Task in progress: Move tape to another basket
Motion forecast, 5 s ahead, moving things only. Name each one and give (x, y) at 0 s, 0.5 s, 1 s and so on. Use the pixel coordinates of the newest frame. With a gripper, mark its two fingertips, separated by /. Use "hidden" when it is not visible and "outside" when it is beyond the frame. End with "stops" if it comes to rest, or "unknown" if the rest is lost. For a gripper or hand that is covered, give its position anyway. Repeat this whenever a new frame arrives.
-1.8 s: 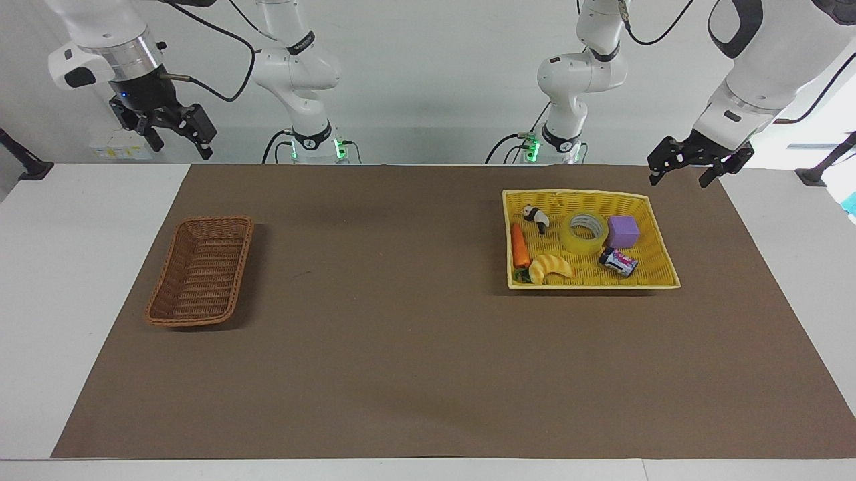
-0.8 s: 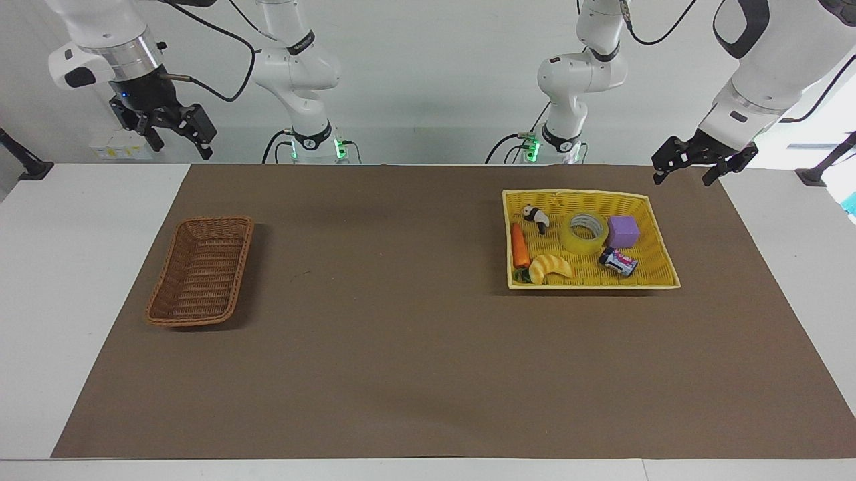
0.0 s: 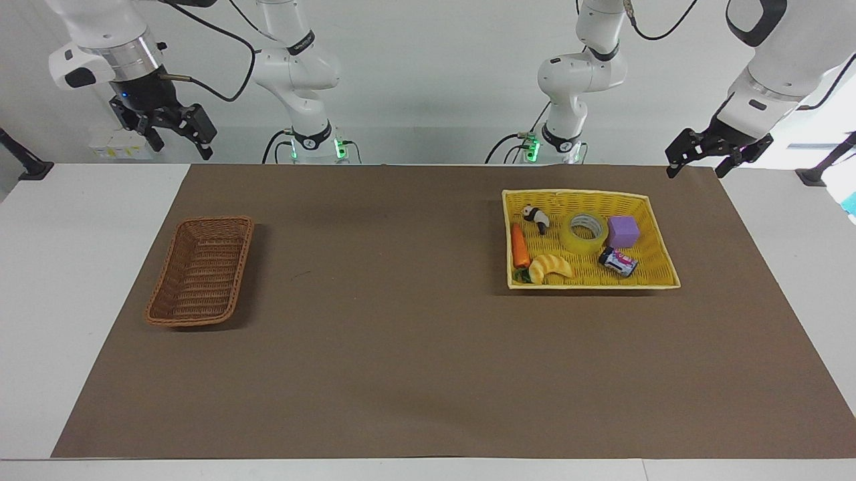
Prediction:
yellow tape roll: (584, 232) (584, 232) (584, 232) (584, 232) (584, 232) (584, 232) (584, 232) (585, 232) (590, 232) (607, 231) (621, 218)
robot's left gripper: (672, 175)/(718, 174) (672, 174)/(718, 174) (660, 182)/(701, 175) (643, 192)/(681, 183) (630, 209)/(664, 197) (613, 220)/(641, 204) (592, 231)/(614, 213) (591, 229)/(596, 224) (597, 230)/(603, 225) (617, 228)/(624, 224) (635, 221)/(644, 219)

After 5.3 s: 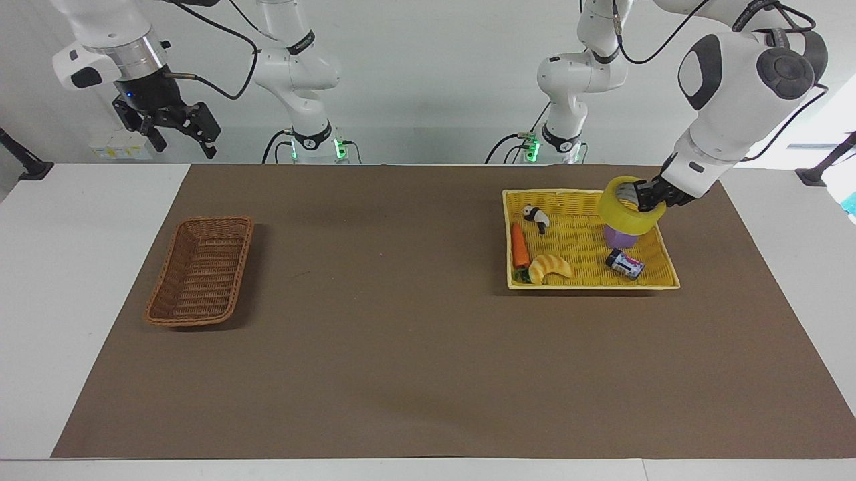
yellow tape roll: (631, 206) (614, 190) (552, 185) (479, 188) (436, 196) (407, 195) (391, 194) (379, 196) (316, 206) (247, 219) (195, 231)
robot's left gripper: (643, 211)/(654, 211) (626, 201)/(637, 203) (556, 191)/(567, 192) (480, 203)/(490, 205) (432, 208)/(442, 210) (406, 201)/(416, 202) (392, 196)/(401, 197) (387, 187)/(411, 192) (428, 193)/(461, 196) (518, 227)/(555, 224) (600, 234)/(644, 234)
robot's right gripper: (164, 148)/(211, 155) (191, 156)/(235, 156) (284, 184)/(324, 173) (360, 196)/(395, 180) (375, 198)/(409, 179) (372, 204)/(407, 182) (372, 203)/(391, 191) (365, 207)/(375, 200) (326, 209)/(326, 209) (239, 211)/(239, 211) (211, 221)/(211, 221)

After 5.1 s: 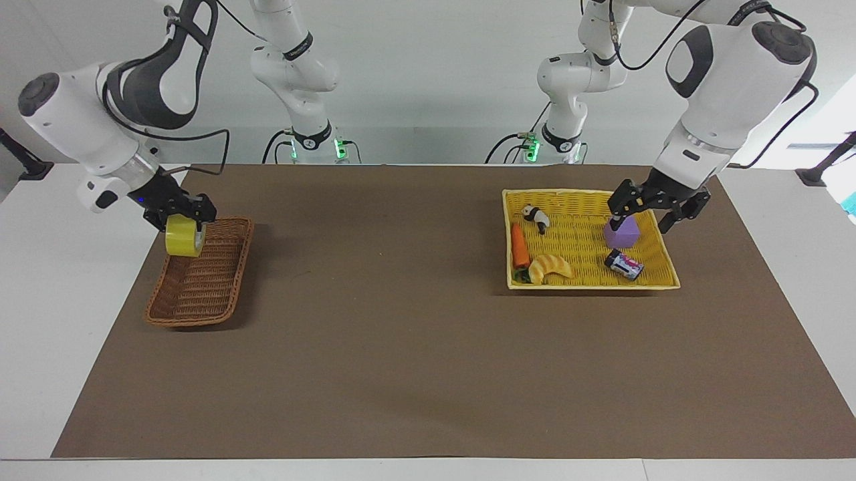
yellow tape roll: (185, 234) (180, 255) (184, 275) (196, 275) (213, 273) stops
robot's left gripper: (613, 229)/(658, 231) (646, 198)/(693, 203) (650, 195)/(697, 199) (662, 179)/(711, 182) stops
robot's right gripper: (204, 230)/(204, 230) (193, 258)/(193, 258) (200, 272)/(200, 272) (196, 274)/(218, 270) (197, 271)/(238, 264) (191, 258)/(235, 258) (201, 210)/(244, 218) (183, 142)/(226, 153) (195, 144)/(237, 154) stops

